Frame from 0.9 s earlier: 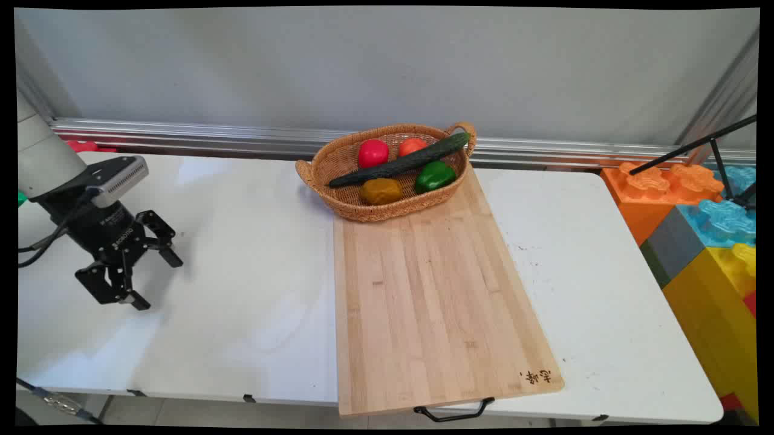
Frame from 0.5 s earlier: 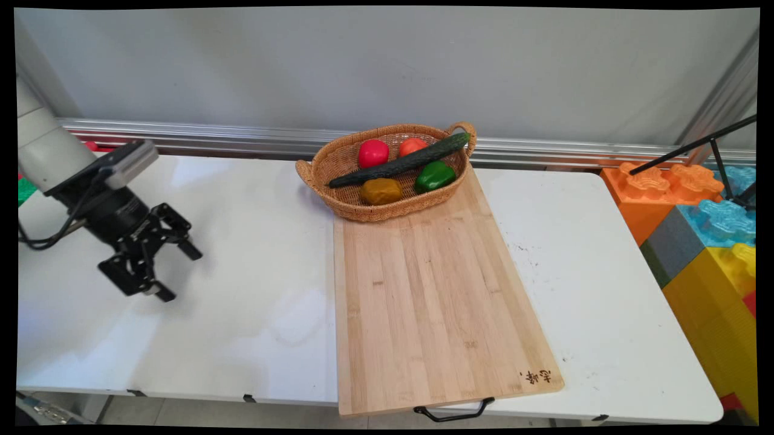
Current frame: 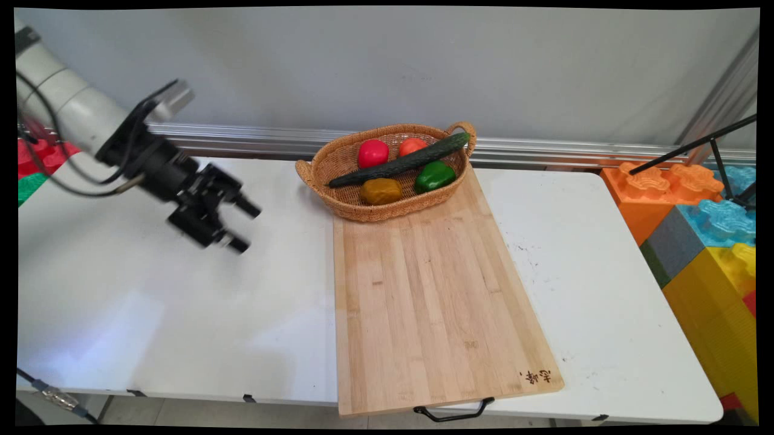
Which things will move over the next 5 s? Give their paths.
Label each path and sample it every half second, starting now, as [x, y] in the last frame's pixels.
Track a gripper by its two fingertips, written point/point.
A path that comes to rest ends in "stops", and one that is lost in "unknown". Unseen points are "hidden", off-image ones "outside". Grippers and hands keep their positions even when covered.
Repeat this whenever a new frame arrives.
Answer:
yellow-brown potato: [381, 191] [381, 191] [381, 191] [381, 191] [381, 191] [381, 191] [381, 191] [389, 190] [400, 185] [412, 175] [431, 195]
black robot gripper: [244, 247]/[258, 214] [306, 197]/[306, 169] [342, 181]/[336, 157] [364, 183]/[358, 162] [377, 189]/[371, 170] [380, 199]/[374, 179] [382, 206]/[376, 184] [388, 203]/[382, 183] [400, 196]/[393, 177] [415, 186]/[408, 166] [435, 209]/[428, 186]

